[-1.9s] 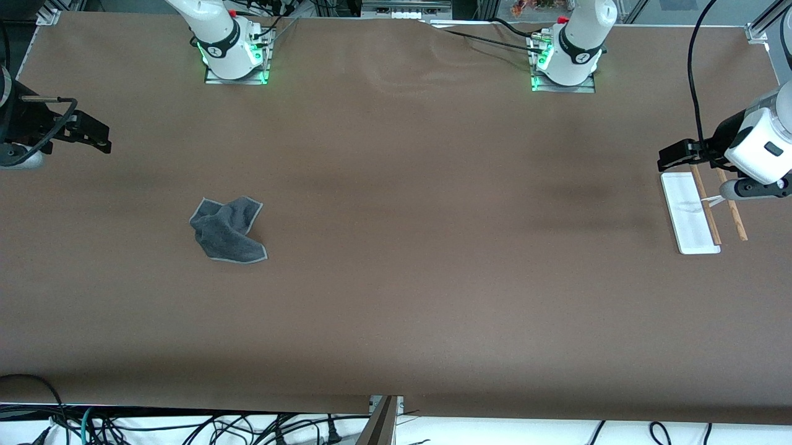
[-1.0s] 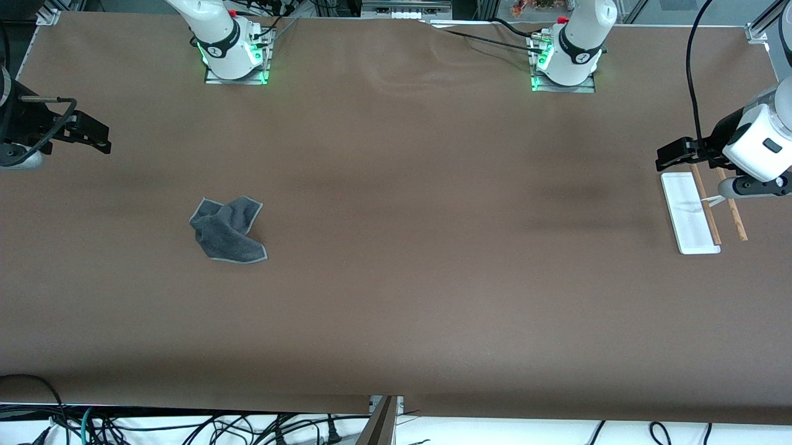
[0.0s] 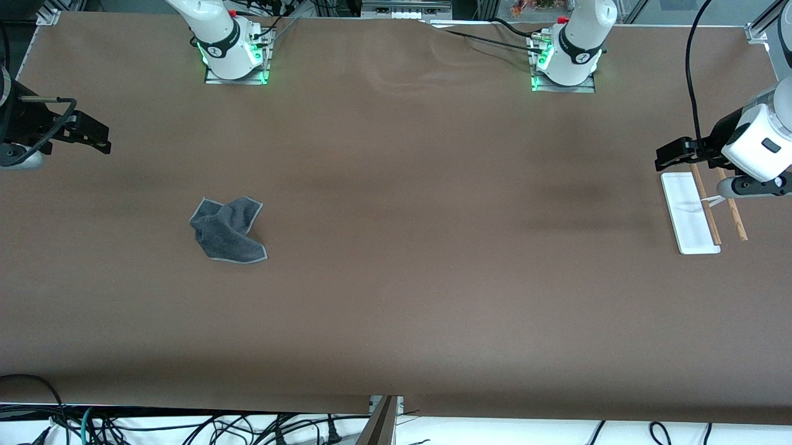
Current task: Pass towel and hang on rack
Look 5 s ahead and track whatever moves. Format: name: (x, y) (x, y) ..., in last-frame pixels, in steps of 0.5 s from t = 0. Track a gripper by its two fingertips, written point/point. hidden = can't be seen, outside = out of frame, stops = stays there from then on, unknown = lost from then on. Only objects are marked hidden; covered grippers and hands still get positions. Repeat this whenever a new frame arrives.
grey towel: (228, 230) (228, 230) (228, 230) (228, 230) (228, 230) (228, 230) (229, 230) (231, 230) (237, 235) (266, 241) (324, 228)
robot's right gripper: (52, 149)/(106, 149) (53, 150)/(107, 150) (78, 171)/(127, 170) (108, 195)/(152, 193) (149, 220)/(187, 217) (185, 227)/(219, 223) (198, 225)/(230, 221) (208, 222)/(228, 219) (217, 224)/(218, 224) (245, 231)/(246, 230) (314, 211)/(315, 211)

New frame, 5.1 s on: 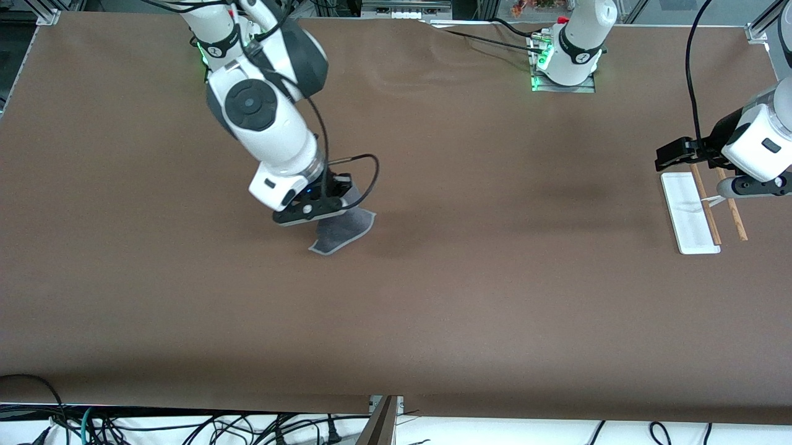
grey towel: (342, 222) (366, 213) (390, 203) (404, 198) (416, 194) (422, 194) (427, 194) (427, 194) (427, 194) (444, 203) (464, 212)
robot's left gripper: (659, 165)/(706, 163) (659, 165)/(707, 163) (635, 174)/(681, 172) (608, 182)/(650, 184) (566, 186)/(587, 185) (526, 187)/(536, 190) (468, 181)/(472, 183) (454, 187)/(457, 190) (446, 188)/(449, 191) (444, 190)/(445, 191) (452, 192)/(452, 192)
robot's right gripper: (329, 205)/(330, 205) (367, 187)/(369, 186) (385, 183)/(387, 183) (401, 177)/(402, 177) (413, 176)/(414, 175) (419, 177)/(420, 176) (422, 177)/(424, 176) (425, 176)/(426, 176) stops

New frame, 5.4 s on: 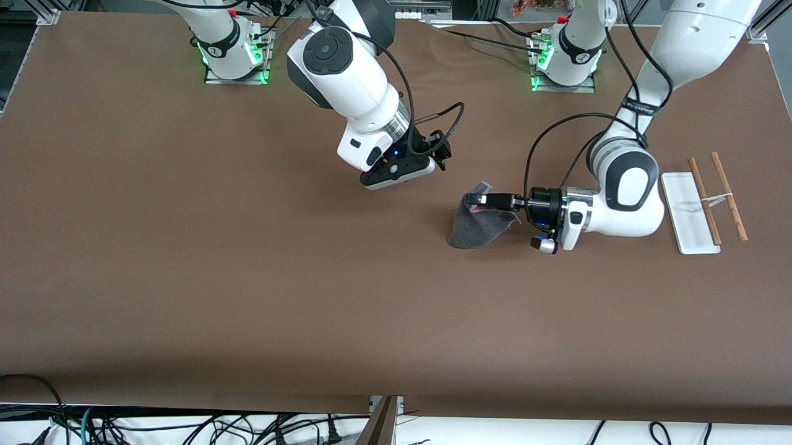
grey towel: (480, 220) (505, 203) (590, 181) (635, 185) (677, 189) (698, 190) (715, 195) (719, 197) (723, 195) (728, 191) (713, 193)
robot's left gripper: (468, 197)/(468, 197) (517, 178)/(517, 179) (610, 157)/(610, 157) (673, 149)/(673, 149) (717, 158)/(717, 159) (736, 163)/(736, 163) (764, 167)/(764, 168) (765, 171)/(765, 172) (779, 166)/(779, 167) outside outside
robot's right gripper: (407, 180)/(442, 170) (394, 186)/(435, 175) (338, 214)/(378, 204) (204, 223)/(247, 215) (86, 196)/(134, 192) (24, 163)/(79, 164) (21, 154)/(76, 154) stops

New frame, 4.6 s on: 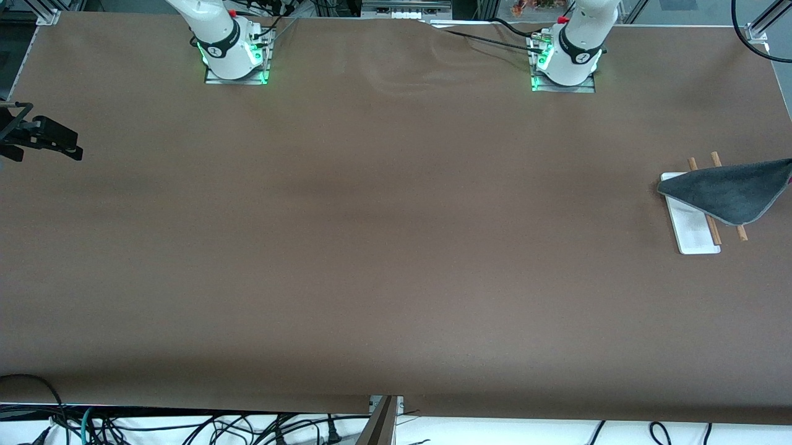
grey towel: (729, 190) (708, 194) stops
robot's left gripper: outside outside outside (763, 172)/(791, 192) (720, 182)/(753, 197) (673, 170)/(716, 176) (674, 180)/(717, 180) (670, 182)/(714, 179) (675, 182)/(718, 178) (669, 183)/(712, 179) (666, 179)/(709, 175)

